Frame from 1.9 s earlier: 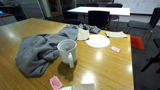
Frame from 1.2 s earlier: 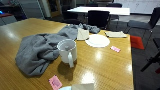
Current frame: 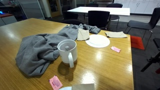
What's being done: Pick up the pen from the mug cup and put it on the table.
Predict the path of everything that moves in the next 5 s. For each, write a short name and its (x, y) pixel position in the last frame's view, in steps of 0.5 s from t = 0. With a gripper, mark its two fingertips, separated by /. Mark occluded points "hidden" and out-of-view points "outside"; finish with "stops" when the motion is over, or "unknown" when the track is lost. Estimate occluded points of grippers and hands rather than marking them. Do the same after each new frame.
gripper: outside outside (92, 8)/(66, 7) (85, 23)/(61, 24) (78, 33)/(64, 34) (74, 38)/(63, 39) (72, 42)/(63, 44) (72, 45)/(63, 47) (73, 47)/(65, 49) (74, 47)/(66, 49) (74, 49)/(68, 51)

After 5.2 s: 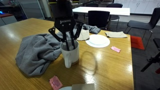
gray marker with red cap: (71, 52) (71, 51) (71, 37) (76, 13) (85, 4) (93, 8) (97, 19) (101, 29) (97, 37) (94, 42) (94, 52)
gripper: (73, 49)/(69, 50) (72, 48)/(68, 49) (74, 34)/(68, 35) (81, 3)/(74, 3) outside (102, 4)/(97, 4) (106, 17)/(102, 17) (107, 28)/(104, 29) (102, 36)/(99, 37) (99, 42)/(96, 43) (100, 45)/(94, 48)

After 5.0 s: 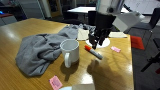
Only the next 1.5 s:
gripper: (100, 45)/(94, 48) (100, 35)/(87, 40) (108, 16)/(93, 19) outside

